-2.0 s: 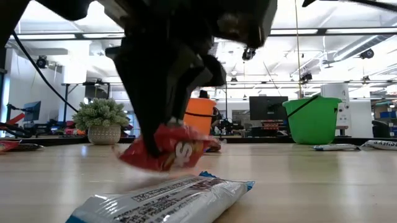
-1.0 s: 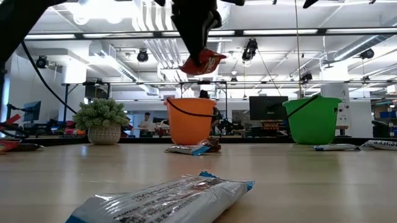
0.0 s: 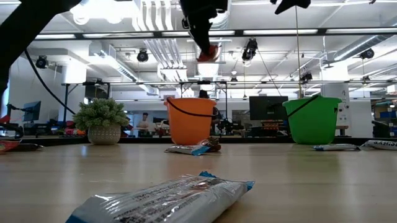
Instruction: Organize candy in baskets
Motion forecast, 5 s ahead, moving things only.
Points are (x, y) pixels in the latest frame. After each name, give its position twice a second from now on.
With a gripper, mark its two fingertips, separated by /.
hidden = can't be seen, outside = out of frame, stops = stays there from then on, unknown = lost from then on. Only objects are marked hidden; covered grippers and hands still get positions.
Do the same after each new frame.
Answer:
red Skittles packet: (208, 53) (218, 36) (227, 24) (233, 18) (233, 19) (234, 19) (234, 18) (233, 18) (233, 15) (239, 16) (252, 30)
robot's left gripper: (207, 54)/(207, 54) (218, 36)/(218, 36) (226, 25)/(226, 25) (234, 17)/(234, 17) (232, 18)/(232, 18) (232, 19)/(232, 19) (231, 20)/(231, 20) (230, 20)/(230, 21) (223, 19)/(224, 19) (205, 26)/(206, 29) (178, 44)/(177, 47)
robot's right gripper: (272, 4)/(276, 14) (257, 10)/(261, 20) (242, 3)/(247, 14) (233, 5)/(239, 17) (231, 14)/(234, 20) (233, 16)/(233, 16) (232, 13)/(233, 14) (233, 14)/(233, 14) (233, 13)/(233, 13) (236, 12)/(237, 12) (250, 28)/(250, 28)

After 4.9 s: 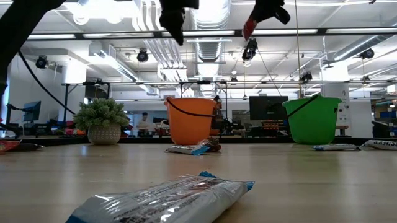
red Skittles packet: (250, 28) (263, 39) (281, 49) (294, 59) (305, 72) (307, 75) (309, 76) (312, 80) (313, 81) hidden hidden
robot's left gripper: (181, 42)/(181, 45) (170, 50)/(170, 52) (165, 53)/(165, 55) (164, 53)/(164, 56) (161, 54)/(162, 57) (160, 55)/(161, 58) (160, 55)/(160, 58) (159, 55)/(159, 58) (159, 55)/(159, 58) (159, 55)/(159, 58) (172, 57)/(172, 56)
robot's right gripper: (248, 26)/(249, 26) (262, 38)/(262, 38) (279, 48)/(279, 48) (293, 55)/(293, 55) (302, 70)/(303, 70) (305, 74)/(305, 74) (307, 74)/(308, 74) (310, 79)/(310, 79) (311, 79)/(312, 79) (309, 78)/(312, 79) (284, 66)/(286, 68)

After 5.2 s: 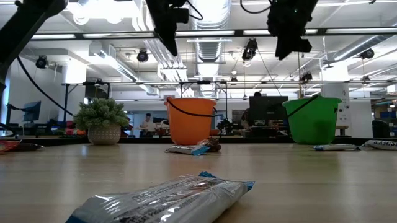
robot's left gripper: (176, 55)/(176, 54) (182, 51)/(184, 48) (180, 47)/(183, 43) (187, 30)/(193, 23) (189, 12)/(198, 2) (190, 7)/outside (179, 21)/(197, 6) (171, 49)/(205, 26) (159, 84)/(217, 60) (128, 94)/(198, 65) (137, 173)/(229, 168)
robot's right gripper: (277, 57)/(280, 60) (268, 39)/(270, 42) (269, 33)/(271, 36) (289, 28)/(290, 31) (297, 17)/(297, 21) (297, 17)/(298, 21) (299, 16)/(299, 20) (301, 13)/(301, 17) stops

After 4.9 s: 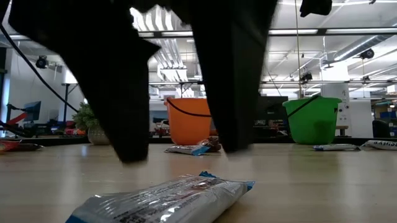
white candy bar with blue ends: (169, 202) (169, 202) (163, 201) (138, 142) (109, 67) (169, 7) (184, 1) (187, 1) (194, 0) (201, 0) hidden
robot's left gripper: (132, 154)/(217, 142) (123, 222)/outside outside (117, 183)/(120, 183) (101, 65)/(102, 64) (160, 9)/(160, 9) outside outside outside outside outside
robot's right gripper: (301, 12)/(302, 16) (302, 12)/(302, 15) (303, 9)/(304, 13) (303, 9)/(303, 13) (301, 9)/(301, 13) (299, 12)/(299, 15) (294, 14)/(295, 18) (283, 5)/(283, 12) outside outside outside

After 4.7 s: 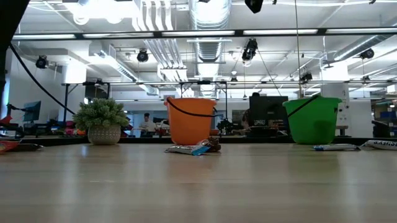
white candy bar with blue ends: (204, 0) hidden hidden (211, 0) (210, 1) (207, 1) (202, 22) (203, 46) (201, 69) (198, 79) hidden
robot's left gripper: outside outside outside outside outside (205, 1)/outside (187, 12)/(189, 10) (181, 16)/(181, 14) (179, 17)/(180, 15) (177, 19)/(177, 17) (176, 19)/(177, 17)
robot's right gripper: outside outside outside outside outside outside (201, 14)/(201, 14) (202, 39)/(203, 40) (200, 65)/(200, 65) (195, 67)/(197, 69) (203, 65)/(207, 71)

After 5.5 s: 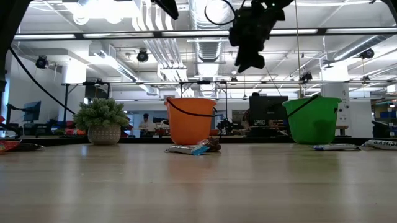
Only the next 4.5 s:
robot's right gripper: (235, 65)/(238, 71) (265, 71)/(266, 77) (289, 81)/(291, 88) (324, 96)/(325, 104) (340, 104)/(335, 112) (340, 111)/(331, 119) (343, 130)/(333, 135) (334, 133)/(325, 137) (332, 136)/(323, 139) (331, 139)/(324, 142)

